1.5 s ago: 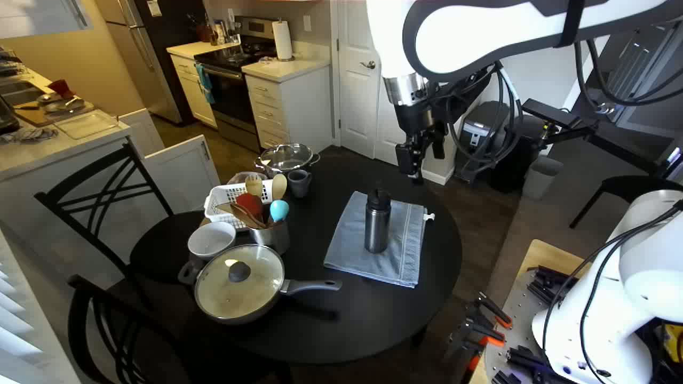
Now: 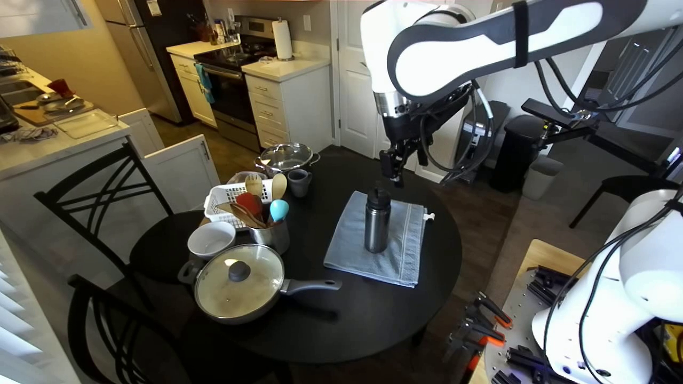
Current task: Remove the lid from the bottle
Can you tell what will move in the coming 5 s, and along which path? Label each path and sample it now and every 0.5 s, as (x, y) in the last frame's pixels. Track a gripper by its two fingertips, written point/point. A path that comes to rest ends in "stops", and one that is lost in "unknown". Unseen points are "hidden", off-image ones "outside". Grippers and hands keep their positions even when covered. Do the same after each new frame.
black bottle lid: (379, 197) (379, 197) (379, 197) (379, 197) (379, 197) (379, 197) (379, 197) (379, 198) (378, 198) (375, 189) (377, 166)
gripper: (424, 165)/(401, 185) (417, 176)/(391, 190) (411, 168)/(387, 180) (410, 168)/(386, 180) (403, 173)/(377, 180) (399, 180)/(374, 185) (396, 183)/(371, 188) (390, 188)/(377, 190) (386, 189)/(380, 190) (376, 176)/(369, 176) (379, 147)/(373, 148)

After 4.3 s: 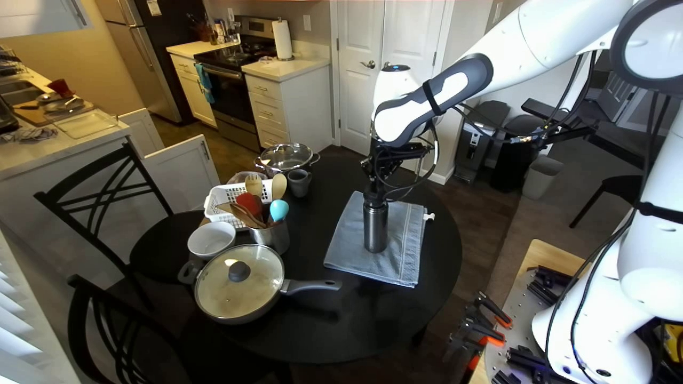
black bottle lid: (375, 196) (376, 173) (382, 161) (396, 176) (402, 191) (406, 205) (403, 212) stops
gripper: (380, 184)/(374, 185) (375, 153)/(369, 154) (387, 150)/(381, 150) (404, 168)/(399, 169) (411, 187)/(406, 187) (412, 196)/(406, 196) (408, 203)/(402, 203) (406, 207)/(401, 206) (411, 204)/(396, 202) (412, 190)/(390, 188) (412, 188)/(390, 185)

